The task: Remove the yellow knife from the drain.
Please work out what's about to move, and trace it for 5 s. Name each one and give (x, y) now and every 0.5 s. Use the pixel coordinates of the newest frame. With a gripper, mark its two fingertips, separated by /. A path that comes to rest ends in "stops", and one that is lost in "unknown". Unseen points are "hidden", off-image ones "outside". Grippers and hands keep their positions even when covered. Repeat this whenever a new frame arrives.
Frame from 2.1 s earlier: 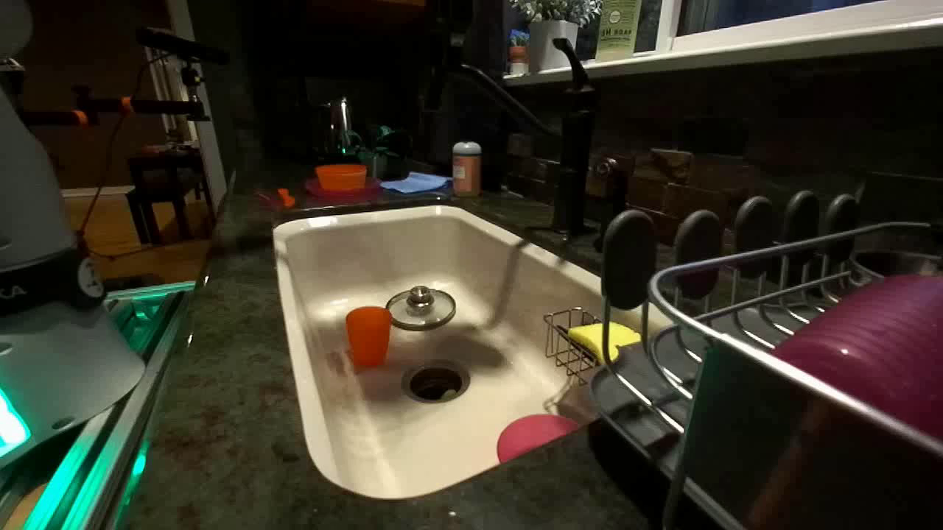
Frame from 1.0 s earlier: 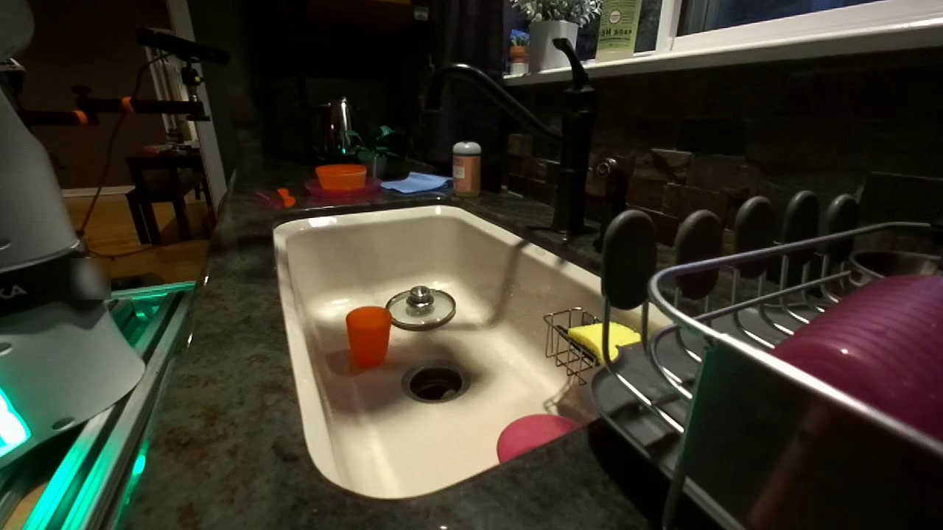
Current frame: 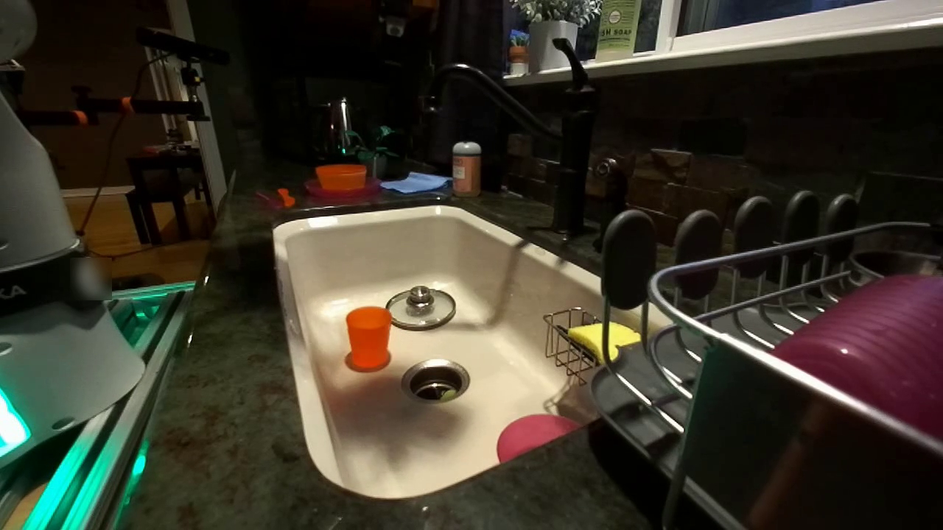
gripper: (395, 63)/(385, 85) (400, 96)/(388, 110) (419, 99)/(406, 112) (424, 162)/(414, 164) (427, 247)/(417, 233) (413, 313)/(407, 289) (409, 318)/(407, 292) (416, 341)/(416, 311) (420, 372)/(421, 340) (433, 384)/(433, 353) (441, 389)/(439, 360)

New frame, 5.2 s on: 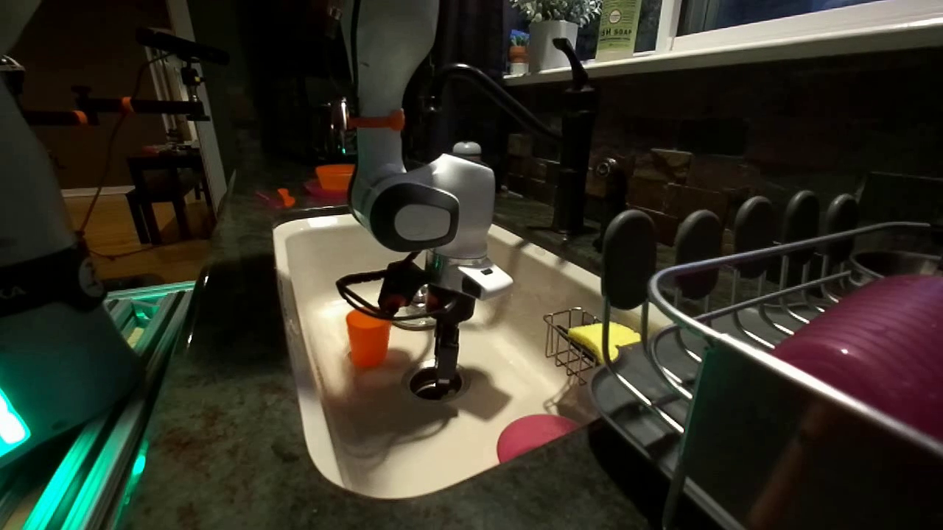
yellow plastic knife: (439, 405) (439, 405) (439, 405) (439, 405) (439, 405) (440, 404) (442, 400) (447, 389) (453, 371) (461, 343) (469, 316)
gripper: (442, 390)/(440, 364) (447, 390)/(444, 372) (448, 390)/(445, 375) (445, 392)/(443, 383) (444, 392)/(443, 388) (444, 391)/(443, 388) (445, 380)/(444, 377) (449, 370)/(449, 367) (458, 348)/(457, 346) (470, 312)/(469, 309) (480, 286)/(480, 284)

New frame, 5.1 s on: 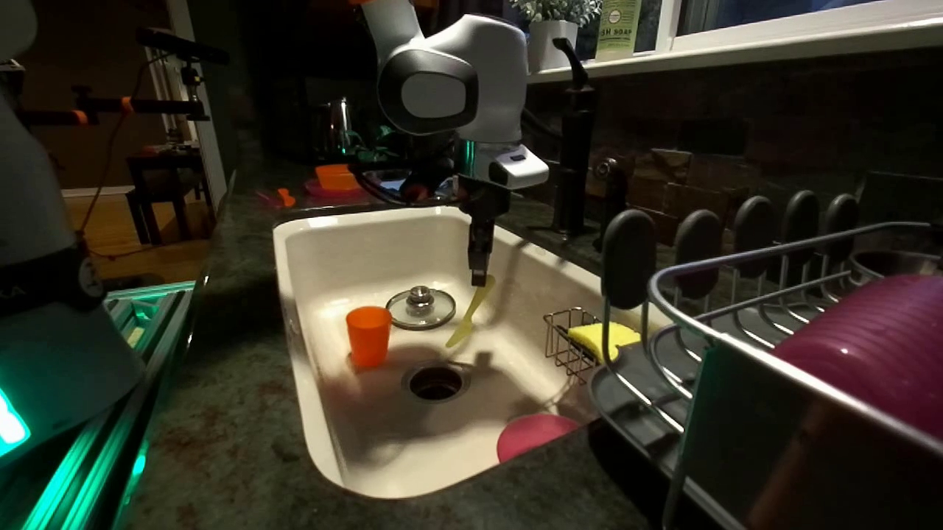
yellow plastic knife: (470, 312) (469, 299) (471, 302) (470, 313) (467, 325) (461, 335) (460, 344) stops
gripper: (479, 285)/(479, 282) (475, 278)/(476, 275) (477, 286)/(479, 282) (477, 299)/(479, 295) (484, 315)/(486, 312) (486, 326)/(487, 322) (487, 329)/(489, 325) (484, 333)/(494, 310) (467, 335)/(484, 298) (447, 333)/(465, 297) (438, 341)/(450, 304)

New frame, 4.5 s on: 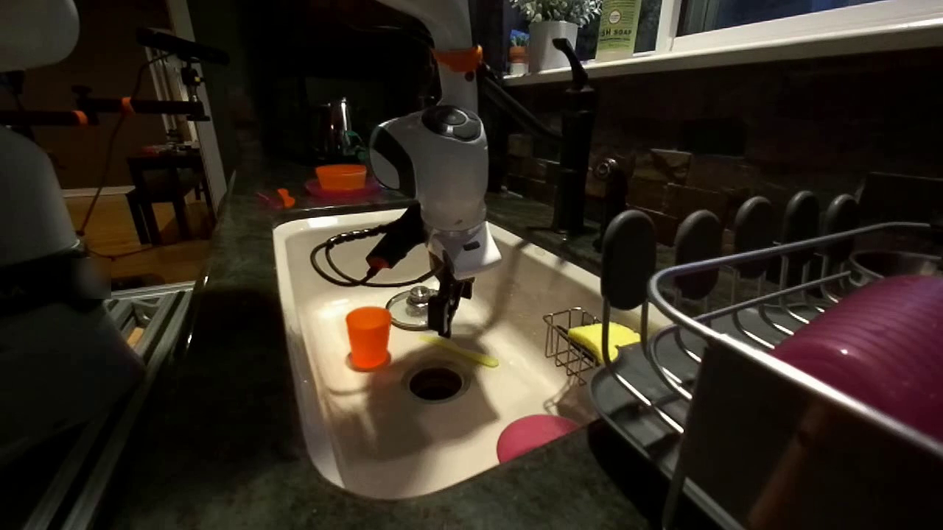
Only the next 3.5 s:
gripper: (446, 334)/(464, 298) (437, 342)/(448, 306) (441, 344)/(441, 310) (441, 323)/(432, 295) (445, 281)/(431, 261) (444, 232)/(429, 219) (447, 204)/(429, 197) (448, 198)/(428, 193)

